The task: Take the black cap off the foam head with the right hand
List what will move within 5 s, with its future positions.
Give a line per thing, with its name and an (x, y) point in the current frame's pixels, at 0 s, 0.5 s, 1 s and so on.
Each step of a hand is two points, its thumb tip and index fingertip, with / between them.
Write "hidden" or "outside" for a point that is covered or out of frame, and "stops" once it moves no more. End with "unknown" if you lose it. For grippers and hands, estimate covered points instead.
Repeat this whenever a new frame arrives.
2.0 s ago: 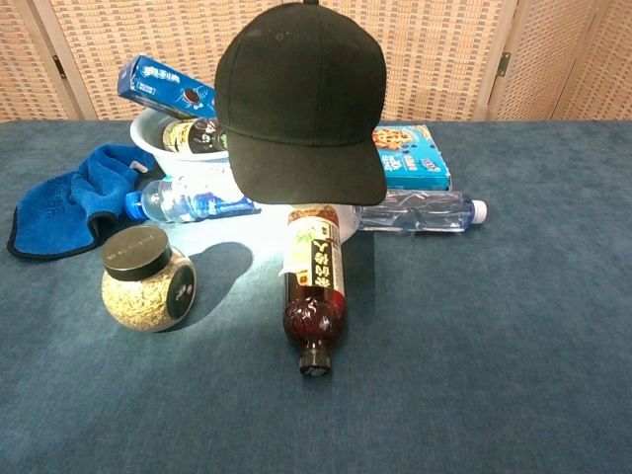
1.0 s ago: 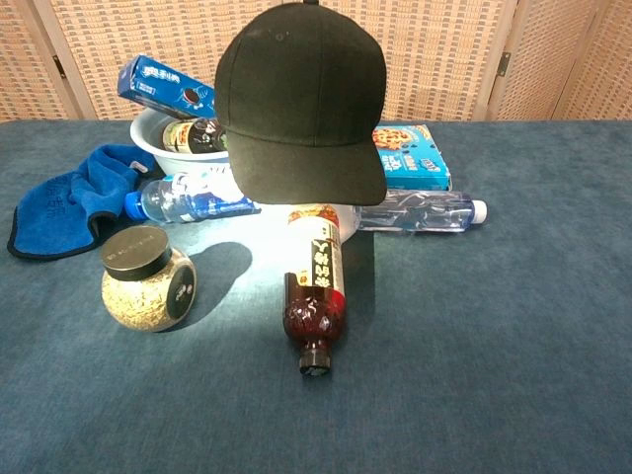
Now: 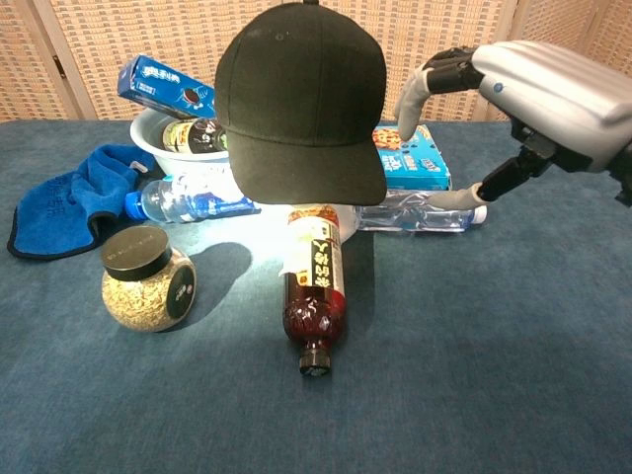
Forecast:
black baseball cap: (301, 104) (301, 104) (296, 103) (290, 102) (292, 102) (294, 96) (296, 85) (295, 57) (285, 24) (280, 13) (282, 3)
clear bottle with white cap: (418, 211) (418, 211) (418, 211) (426, 226) (437, 247) (438, 251) stops
right robot hand: (430, 200)/(405, 138) (390, 210)/(363, 148) (362, 214)/(330, 145) (347, 214)/(309, 143) (338, 211)/(304, 148) (333, 198)/(313, 156) (335, 170)/(323, 143) (337, 120)/(335, 97) (334, 76)/(332, 51) outside outside

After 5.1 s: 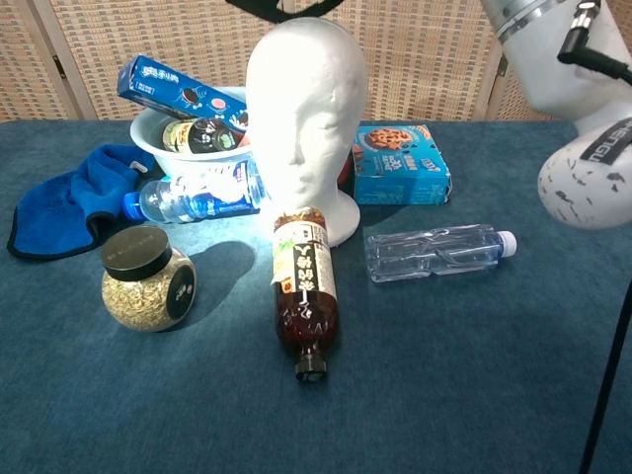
black baseball cap: (283, 2) hidden (466, 35) (505, 90) (494, 119) (479, 137) (476, 148) (486, 160) stops
right robot hand: outside outside (537, 0)/(549, 0) (568, 74)/(581, 53) (553, 136)/(561, 121) (530, 171)/(536, 157) (535, 197)/(526, 158) (576, 219)/(533, 118) (630, 205)/(606, 104) outside outside

